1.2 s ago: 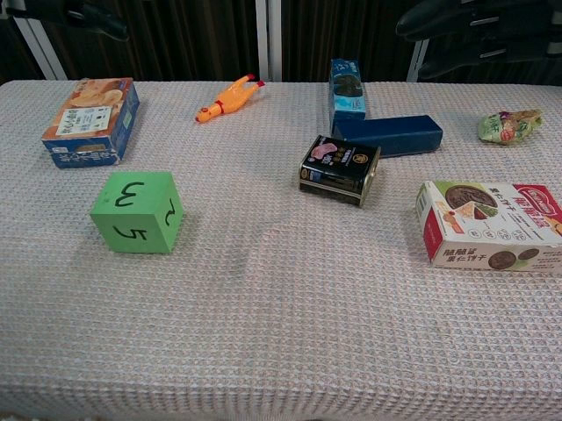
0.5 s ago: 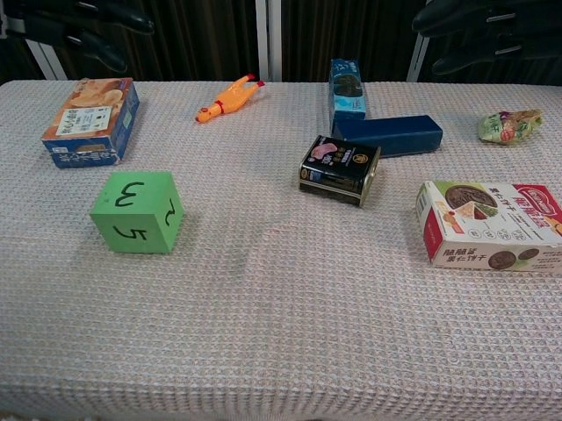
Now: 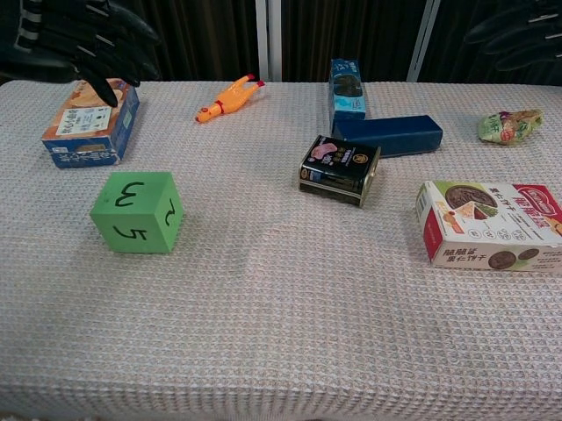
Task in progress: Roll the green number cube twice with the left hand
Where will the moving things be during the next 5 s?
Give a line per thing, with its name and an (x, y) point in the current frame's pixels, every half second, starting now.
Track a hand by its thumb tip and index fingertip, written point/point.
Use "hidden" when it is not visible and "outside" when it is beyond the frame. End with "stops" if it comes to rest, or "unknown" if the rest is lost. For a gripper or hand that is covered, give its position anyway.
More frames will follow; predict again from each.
green number cube: (138, 211) (138, 211) (139, 212) (137, 213) (137, 213) (149, 209) (173, 197) (188, 188) (165, 204) (144, 212) (148, 213)
left robot hand: (115, 105)/(160, 41) (77, 151)/(126, 82) (99, 207)/(151, 133) (84, 237)/(144, 157) (110, 237)/(169, 143) (141, 224)/(187, 131) (165, 204)/(196, 120) (174, 193)/(186, 110) (156, 220)/(168, 122) (133, 240)/(156, 128) (120, 253)/(162, 141)

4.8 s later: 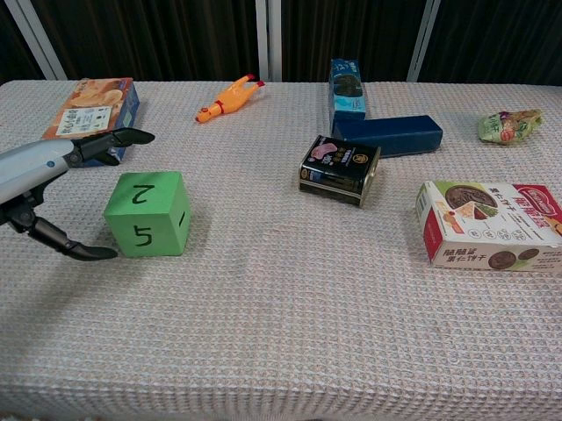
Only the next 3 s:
green number cube: (148, 213) (148, 213) (148, 213) (159, 205) (182, 191) (167, 197) (145, 210)
left robot hand: (117, 254)/(155, 138) (126, 251)/(174, 145) (131, 239)/(184, 136) (153, 220)/(194, 126) (175, 201)/(189, 111) (152, 204)/(153, 120) (120, 210)/(126, 116)

